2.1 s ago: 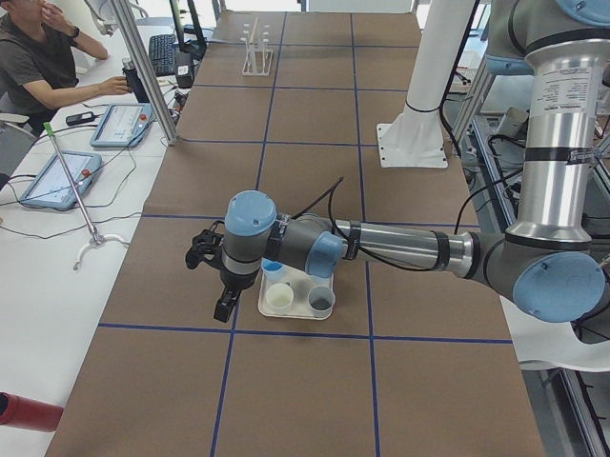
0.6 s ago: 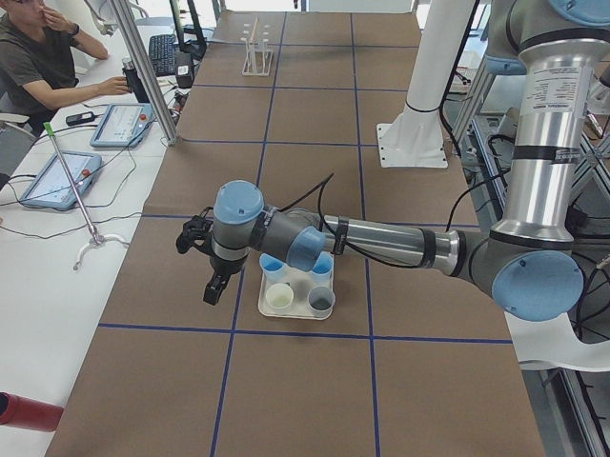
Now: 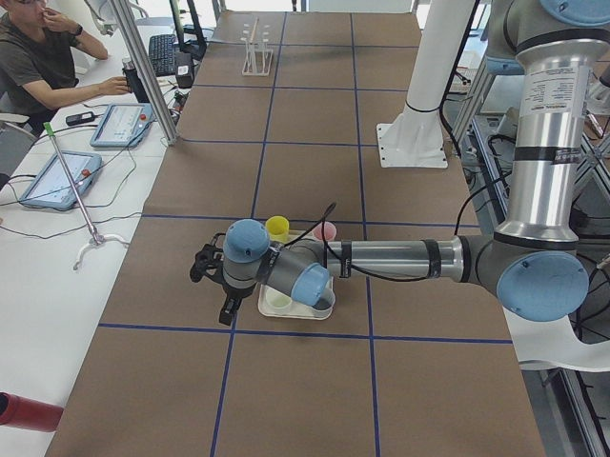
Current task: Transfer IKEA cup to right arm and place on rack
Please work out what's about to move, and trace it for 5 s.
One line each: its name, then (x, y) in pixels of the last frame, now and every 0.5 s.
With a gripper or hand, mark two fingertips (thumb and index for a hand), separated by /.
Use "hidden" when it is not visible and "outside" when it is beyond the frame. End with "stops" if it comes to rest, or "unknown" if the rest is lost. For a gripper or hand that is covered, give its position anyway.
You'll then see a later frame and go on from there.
cream plastic cup: (279, 298) (279, 298) (279, 298) (279, 298) hidden hidden hidden hidden hidden hidden (202, 163)
hand on the right: (45, 18)/(43, 10) (49, 23)/(46, 15) (52, 28)/(50, 20) (52, 28)/(50, 20) (48, 22)/(45, 13) (44, 16)/(41, 7) (47, 23)/(43, 14) (52, 31)/(49, 23) (65, 42)/(66, 36) (77, 54)/(82, 49) (88, 63)/(95, 59)
robot's left gripper: (227, 316)/(242, 286) (251, 313)/(262, 283) (264, 313)/(273, 284) (267, 317)/(275, 289) (271, 316)/(277, 294) (273, 312)/(277, 298) (272, 305)/(272, 304) (242, 305)/(242, 305) (186, 267)/(186, 266) (178, 218)/(178, 217) (211, 166)/(211, 165)
robot's right gripper: (295, 14)/(294, 6) (296, 13)/(295, 6) (295, 13)/(293, 5) (295, 12)/(293, 4) (294, 12)/(293, 4) (294, 12)/(292, 4) (293, 11)/(292, 3) (292, 10)/(292, 2) (287, 5)/outside outside (255, 5)/outside

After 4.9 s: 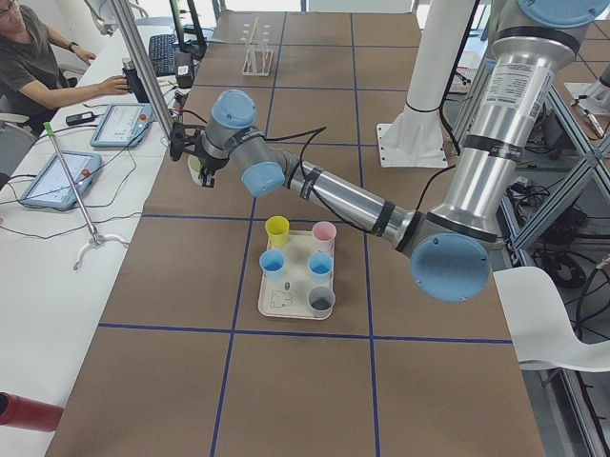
cream plastic cup: (198, 170) (220, 131) (241, 93) (239, 85) (237, 77) (240, 68) (243, 61) (244, 56) (246, 54) (247, 52) (248, 49)
black water bottle: (135, 81) (135, 81) (133, 81) (92, 77) (51, 73) (41, 72) stops
hand on the left: (125, 77)/(132, 83) (128, 76)/(136, 82) (129, 75)/(139, 81) (89, 74)/(101, 78) (48, 73)/(62, 75) (38, 73)/(54, 76) stops
hand on the right: (88, 63)/(95, 59) outside outside outside (35, 58)/(29, 62) (34, 55)/(28, 58) stops
robot's left gripper: (205, 175)/(205, 174) (228, 129)/(228, 128) (236, 101)/(236, 100) (244, 93)/(244, 92) (242, 86)/(242, 86) (245, 82)/(244, 82) (250, 72)/(250, 72) (251, 66)/(251, 65) (254, 63)/(254, 62) stops
robot's right gripper: (257, 1)/outside (250, 19)/(254, 18) (247, 28)/(253, 31) (249, 32)/(256, 42) (253, 39)/(260, 51) (248, 35)/(257, 49) (248, 36)/(257, 51) (246, 38)/(257, 54) stops

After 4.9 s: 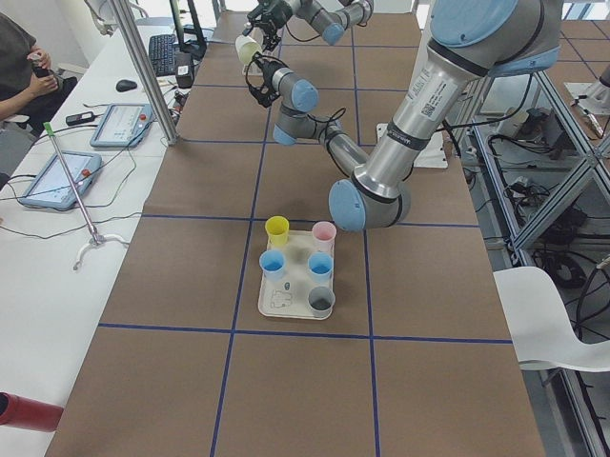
cream plastic cup: (248, 49) (250, 49) (252, 48) (252, 47) (251, 46) (250, 45) (245, 40) (238, 31) (231, 23) (226, 14) (224, 7)
black water bottle: (41, 72) (41, 72) (41, 72) (40, 70) (38, 66) (37, 63) (27, 46) hidden hidden hidden hidden
hand on the left: (36, 74)/(55, 77) (36, 74)/(55, 77) (36, 74)/(55, 77) (35, 71)/(54, 74) (34, 68)/(51, 69) (32, 64)/(49, 64) (20, 39)/(34, 41) outside outside outside outside
hand on the right: (36, 52)/(30, 57) (36, 52)/(31, 57) (36, 52)/(31, 57) (40, 51)/(38, 54) (44, 49)/(46, 49) (48, 47)/(54, 44) (62, 68)/(70, 64) (71, 83)/(79, 79) stops
robot's left gripper: (255, 59)/(255, 58) (258, 57)/(258, 56) (259, 56)/(259, 56) (260, 57)/(259, 56) (261, 58)/(259, 55) (268, 69)/(254, 51) (268, 70)/(253, 52) (266, 77)/(254, 56) (264, 80)/(258, 54) (264, 84)/(258, 59) (264, 85)/(258, 60)
robot's right gripper: (245, 39)/(257, 57) (245, 39)/(257, 57) (245, 39)/(257, 57) (245, 39)/(257, 57) (245, 43)/(254, 57) (242, 38)/(251, 52) (235, 29)/(243, 42) (230, 20)/(237, 30) (226, 16)/(231, 18) (219, 13)/(225, 9) (217, 6)/outside

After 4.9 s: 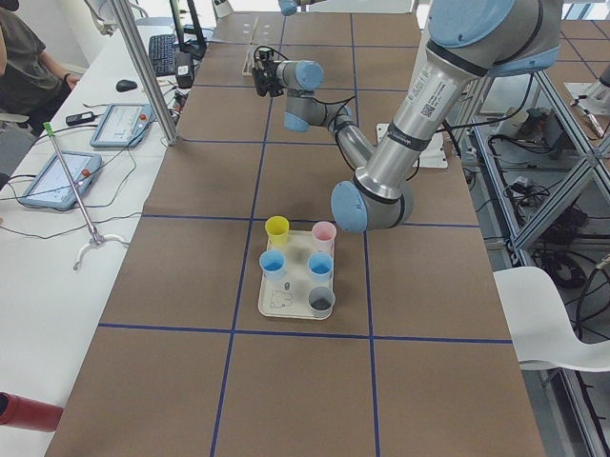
cream plastic cup: (223, 8) (226, 7) (229, 6) (233, 6) (238, 12) (244, 19) (247, 23) (247, 25) (248, 26) stops
hand on the right: (72, 86)/(80, 83) (62, 76)/(69, 75) (51, 65)/(57, 68) (42, 57)/(48, 62) stops
robot's right gripper: (217, 5)/outside (223, 10)/(226, 2) (231, 12)/(233, 4) (233, 13)/(235, 5) (236, 18)/(238, 9) (239, 21)/(240, 13) stops

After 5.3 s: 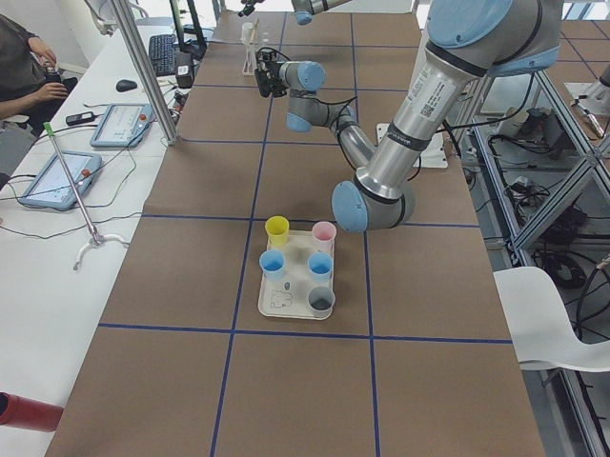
black water bottle: (53, 85) (54, 85) (56, 85) (57, 85) (57, 85) (56, 85) (55, 85) (55, 85) (62, 79) (74, 72) (85, 65)
hand on the left: (50, 84)/(66, 86) (50, 84)/(66, 86) (51, 83)/(67, 86) (51, 83)/(67, 86) (51, 83)/(67, 86) (51, 83)/(66, 86) (51, 83)/(66, 86) (51, 83)/(65, 86) (58, 77)/(73, 80) (69, 70)/(84, 73) (80, 62)/(95, 66)
robot's left gripper: (268, 86)/(261, 61) (267, 85)/(262, 58) (253, 95)/(253, 68) (235, 149)/(243, 125) (240, 208)/(252, 184) (243, 256)/(257, 233) (254, 280)/(269, 257) (255, 281)/(270, 258) (257, 283)/(271, 259) (261, 283)/(275, 260) (264, 281)/(271, 268)
robot's right gripper: (240, 18)/(242, 6) (238, 9)/(241, 0) (239, 3)/(243, 1) (239, 3)/(245, 8) (242, 10)/(249, 19) (246, 17)/(253, 28) (249, 23)/(255, 34) stops

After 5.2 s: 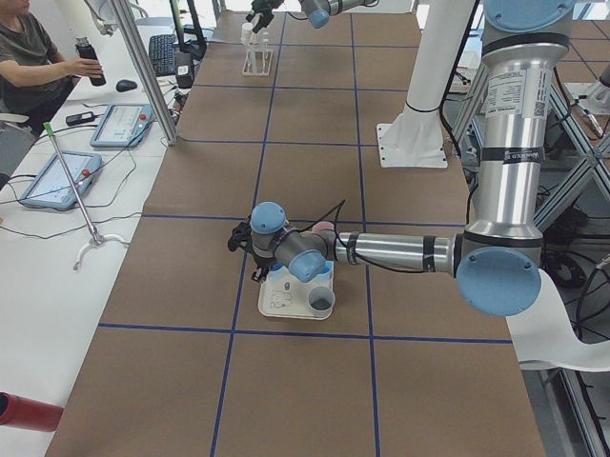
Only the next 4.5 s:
blue plastic cup: (273, 265) (273, 261) (272, 257) (241, 225) (209, 193) (215, 146) (229, 99) (233, 94) (236, 89) (239, 84)
black water bottle: (90, 62) (106, 72) (122, 81) stops
hand on the left: (84, 59)/(99, 63) (93, 67)/(105, 74) (100, 76)/(110, 84) (87, 86)/(95, 94) (73, 97)/(79, 104) stops
robot's left gripper: (263, 279)/(270, 268) (264, 276)/(268, 270) (268, 267)/(268, 266) (242, 254)/(242, 253) (205, 199)/(205, 198) (210, 141)/(210, 140) (234, 110)/(234, 109) (250, 86)/(250, 86) (248, 88)/(248, 87) (248, 92)/(248, 92)
robot's right gripper: (248, 23)/(254, 34) (248, 23)/(254, 34) (248, 23)/(254, 34) (248, 23)/(254, 33) (248, 23)/(254, 34) (248, 22)/(254, 34) (246, 19)/(254, 32) (253, 20)/(261, 36) (263, 34)/(270, 52) (263, 47)/(271, 66)

